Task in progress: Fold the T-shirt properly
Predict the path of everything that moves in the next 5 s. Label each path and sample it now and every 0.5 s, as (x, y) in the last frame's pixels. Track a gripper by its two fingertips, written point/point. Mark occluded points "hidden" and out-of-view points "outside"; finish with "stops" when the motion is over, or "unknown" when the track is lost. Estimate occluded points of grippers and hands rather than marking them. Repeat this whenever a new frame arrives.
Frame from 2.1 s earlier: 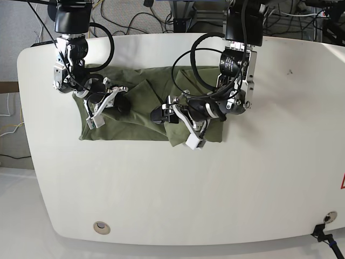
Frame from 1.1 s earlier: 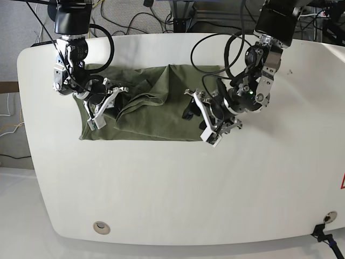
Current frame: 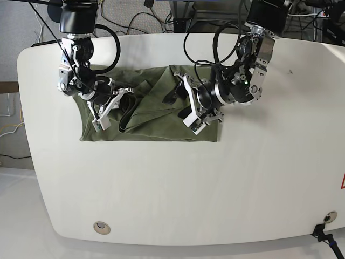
olive green T-shirt: (149, 104) (149, 104) (149, 105) (149, 105) (149, 105) (149, 105) (149, 105) (149, 105) (151, 105) (162, 106) (176, 108)
robot's left gripper: (181, 118)/(168, 107) (189, 103)/(176, 95) (167, 100)/(156, 90) (139, 89)/(129, 76) (172, 112)/(161, 99) (218, 118)/(205, 108) (218, 117)/(205, 107) stops
robot's right gripper: (132, 112)/(132, 112) (132, 112)/(132, 112) (132, 112)/(132, 112) (132, 112)/(132, 112) (132, 112)/(132, 112) (132, 113)/(132, 113) (133, 139)/(122, 142) (83, 119)/(69, 116) (109, 117)/(94, 115) (103, 117)/(102, 117) (149, 124)/(147, 125)

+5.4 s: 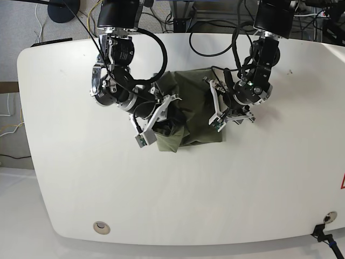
robot's left gripper: (220, 116)/(207, 106) (220, 117)/(208, 107) (222, 119)/(209, 109) (252, 159)/(237, 150) (235, 150)/(218, 142) (214, 127)/(199, 117) (198, 109)/(184, 98) (218, 129)/(205, 119) (220, 139)/(205, 128) (219, 122)/(206, 113) (226, 138)/(212, 129)
robot's right gripper: (181, 126)/(179, 126) (209, 126)/(195, 133) (179, 149)/(164, 156) (158, 133)/(143, 139) (179, 105)/(175, 107) (183, 143)/(179, 145) (176, 142)/(172, 143) (157, 116)/(153, 117) (168, 143)/(164, 146) (166, 124)/(162, 125) (155, 119)/(151, 121)

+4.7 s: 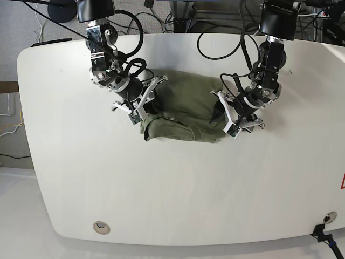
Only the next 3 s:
robot's left gripper: (228, 133)/(214, 124) (242, 142)/(226, 133) (268, 108)/(257, 104) (263, 35)/(253, 31) outside outside (249, 1)/outside
robot's right gripper: (159, 112)/(156, 114) (156, 131)/(151, 133) (126, 106)/(121, 108) (120, 38)/(116, 39) outside outside outside

